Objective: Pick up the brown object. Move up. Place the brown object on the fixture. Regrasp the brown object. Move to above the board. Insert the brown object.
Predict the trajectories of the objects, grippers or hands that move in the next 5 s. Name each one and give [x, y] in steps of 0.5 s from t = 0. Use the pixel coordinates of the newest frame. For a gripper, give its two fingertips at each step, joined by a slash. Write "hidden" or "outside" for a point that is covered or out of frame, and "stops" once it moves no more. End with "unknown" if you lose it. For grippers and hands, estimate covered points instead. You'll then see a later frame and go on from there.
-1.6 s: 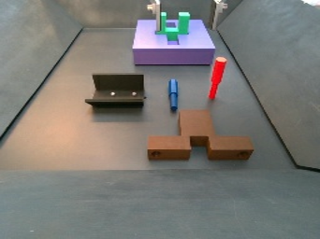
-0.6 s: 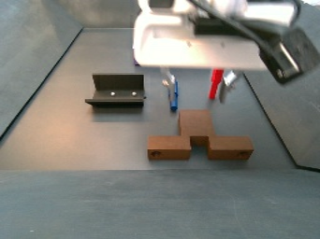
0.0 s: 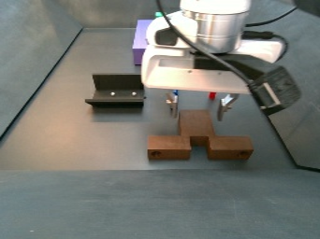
brown T-shaped block: [199, 138] [199, 138] [199, 138] [199, 138] [199, 138] [201, 138] [199, 135] [197, 134] [201, 120] [185, 107] [165, 92]
gripper: [174, 114]/[215, 117] [172, 118]/[212, 121] [172, 120]/[211, 122] [173, 121]/[212, 122] [181, 121]/[205, 122] [186, 121]/[203, 122] [184, 119]/[202, 119] [183, 119]/[201, 119] [186, 102]/[205, 102] [171, 90]/[191, 91] [152, 76]/[172, 76]

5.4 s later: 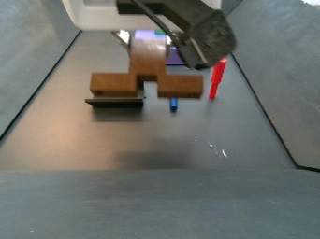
brown T-shaped block: [147, 73] [134, 49] [121, 44] [110, 50] [102, 62] [102, 76] [107, 81] [110, 83] stops
gripper: [137, 53]/[157, 53] [126, 30]/[144, 31] [116, 24]/[134, 25] [99, 21]/[117, 23] [95, 42]/[112, 44] [96, 56]/[112, 58] [102, 62]/[118, 63] [96, 61]/[124, 64] [85, 46]/[122, 49] [76, 42]/[114, 44] [73, 38]/[112, 39]

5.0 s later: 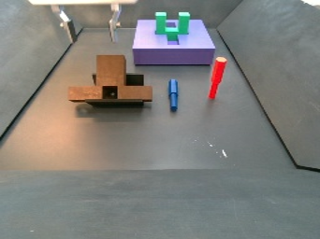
gripper: [73, 38]/[112, 39] [81, 31]/[121, 32] [80, 31]/[120, 34] [81, 39]/[119, 42] [87, 48]/[125, 51] [91, 56]/[128, 58] [92, 61]/[128, 63] [94, 63]/[131, 66] [94, 67]/[130, 70] [93, 67]/[129, 70] [100, 68]/[123, 70]

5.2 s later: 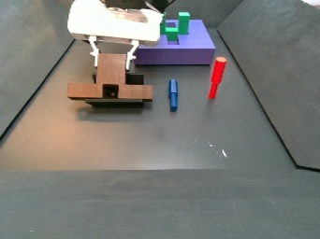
brown T-shaped block: [110, 81] [111, 80] [109, 58] [105, 32] [102, 11] hidden hidden hidden hidden hidden hidden
gripper: [103, 68]/[120, 69] [105, 66]/[121, 68] [105, 64]/[122, 66] [105, 56]/[121, 58] outside outside outside outside outside outside outside

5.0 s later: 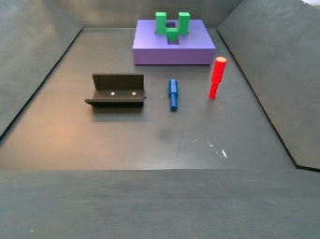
brown T-shaped block: hidden [178, 0] [175, 0] [171, 3] [171, 9] [172, 14] [173, 18] [173, 23] stops
gripper: outside outside outside outside outside outside outside/[173, 0] [172, 2]/[172, 6] [172, 5]/[173, 9] [171, 5]/[172, 9] [168, 6]/[169, 10]

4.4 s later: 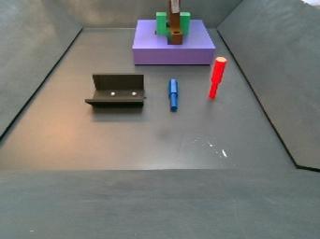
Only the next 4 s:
gripper: [172, 5]/[173, 9] [168, 5]/[169, 9] [168, 6]/[169, 10] [167, 6]/[168, 10] [168, 5]/[169, 9] [169, 5]/[170, 8] [171, 6]/[171, 10] [171, 9]/[171, 13] [172, 12]/[172, 16]

